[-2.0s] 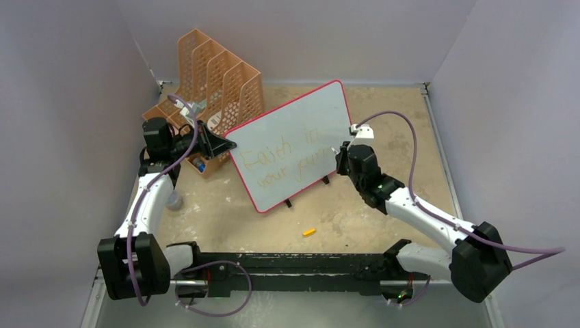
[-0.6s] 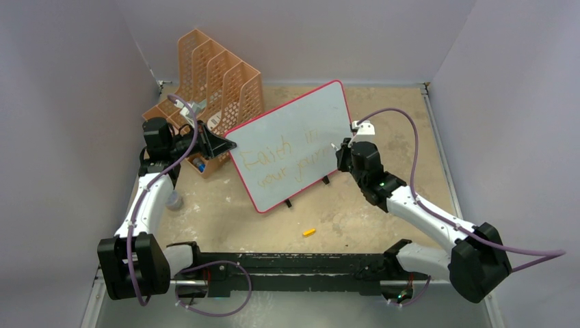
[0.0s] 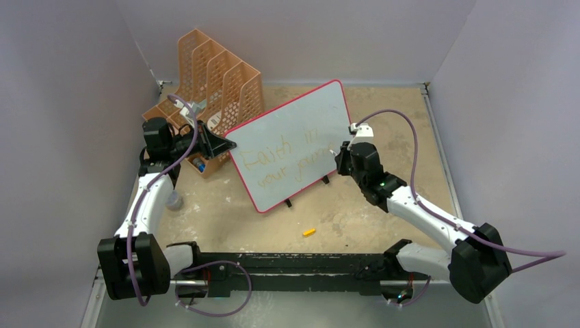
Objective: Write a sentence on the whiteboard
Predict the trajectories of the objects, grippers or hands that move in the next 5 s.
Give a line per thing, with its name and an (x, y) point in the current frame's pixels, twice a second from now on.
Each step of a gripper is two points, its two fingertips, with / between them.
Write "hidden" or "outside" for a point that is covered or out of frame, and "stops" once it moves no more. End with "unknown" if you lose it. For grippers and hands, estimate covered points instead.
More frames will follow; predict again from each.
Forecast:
white marker pen: (343, 159) (347, 157) (348, 154) (347, 153) (346, 152) (347, 152) (349, 154) (351, 153) stops
robot's right gripper: (337, 157)/(339, 157) (341, 156)/(343, 156) (343, 152)/(345, 152) (342, 151)/(344, 151) (341, 151)/(343, 151) (342, 150)/(344, 150) (344, 153)/(346, 153) (346, 151)/(348, 151) stops

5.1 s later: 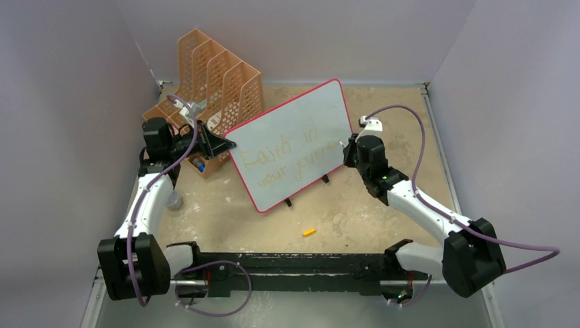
white marker pen: (352, 150) (349, 157) (351, 157) (356, 151) (361, 148) (365, 147) (370, 147) (374, 147) stops
robot's left gripper: (233, 142)/(234, 142) (233, 142)/(234, 142) (233, 141)/(233, 142) (230, 139)/(232, 140) (217, 130)/(230, 136) (225, 136)/(241, 142) (280, 177)/(294, 188) (300, 215)/(310, 229) (302, 229)/(307, 238) (307, 229)/(311, 236) (308, 229)/(311, 234)
robot's right gripper: (345, 149)/(347, 149) (343, 155)/(345, 155) (344, 158)/(346, 158) (353, 146)/(355, 146) (358, 147)/(360, 147) (364, 146)/(366, 146) (367, 146)/(369, 146) (372, 146)/(374, 146) stops

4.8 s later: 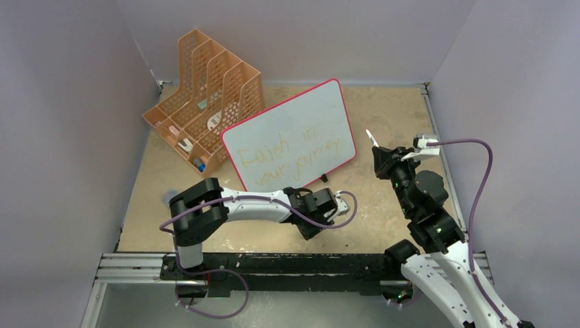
white marker pen: (377, 147) (376, 147) (374, 146) (367, 145) (349, 148) (329, 158) (318, 165) stops
robot's left gripper: (308, 228)/(312, 236) (307, 232)/(310, 238) (306, 233)/(307, 236) (295, 198)/(296, 201) (287, 174)/(289, 177) (289, 162)/(290, 165) (288, 164)/(288, 167) (288, 166)/(289, 169) (290, 165)/(291, 168) (292, 165)/(292, 168) (296, 166)/(296, 169)
robot's right gripper: (375, 146)/(377, 146) (373, 146)/(375, 146) (373, 146)/(375, 146) (366, 144)/(368, 144) (348, 149)/(350, 148) (329, 159)/(330, 157) (324, 165)/(326, 164) stops

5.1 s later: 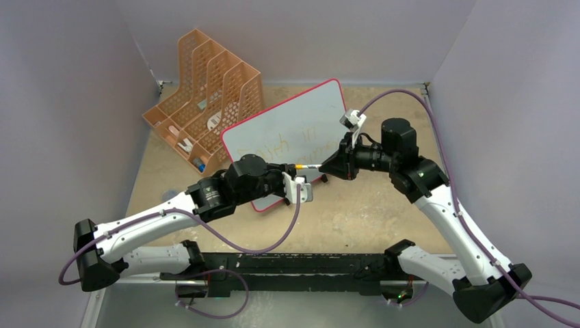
white marker pen: (317, 166) (318, 167) (317, 168) (318, 167) (317, 168) (316, 170) (315, 171) (311, 174) (308, 175) (314, 182) (318, 194)
robot's left gripper: (296, 166)/(296, 169) (299, 168)/(299, 171) (298, 162)/(300, 176) (299, 163)/(300, 182) (298, 163)/(299, 177) (301, 170)/(301, 173) (301, 172)/(301, 175) (295, 172)/(296, 176) (293, 175)/(293, 178) (299, 182)/(299, 185) (299, 207)/(300, 210)
robot's right gripper: (320, 166)/(321, 165) (318, 167)/(319, 166) (319, 168)/(320, 167) (319, 167)/(320, 165) (319, 168)/(320, 166) (319, 170)/(320, 168) (318, 171)/(318, 170) (310, 173)/(311, 171) (307, 176)/(308, 175) (318, 168)/(321, 164) (349, 148)/(357, 145)

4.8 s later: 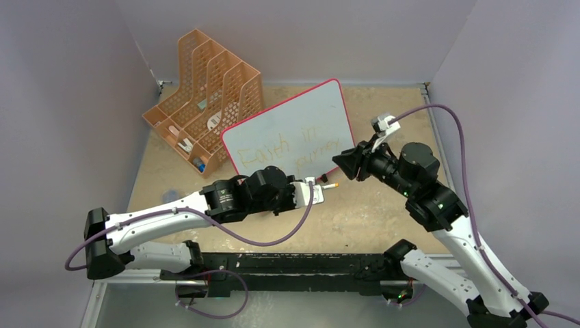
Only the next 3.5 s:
white marker pen: (318, 188) (318, 200) hidden hidden hidden (321, 217) stops
robot's left gripper: (298, 194)/(299, 197) (300, 225)/(301, 227) (304, 223)/(307, 226) (301, 217)/(308, 228) (284, 157)/(304, 173) (213, 132)/(246, 139) (163, 157)/(196, 157) (167, 163)/(200, 162)
robot's right gripper: (334, 155)/(342, 151) (375, 147)/(385, 146) (386, 146)/(401, 148) (386, 146)/(403, 148) (388, 144)/(414, 149) (394, 148)/(421, 155) (405, 150)/(432, 159) (404, 151)/(432, 160)

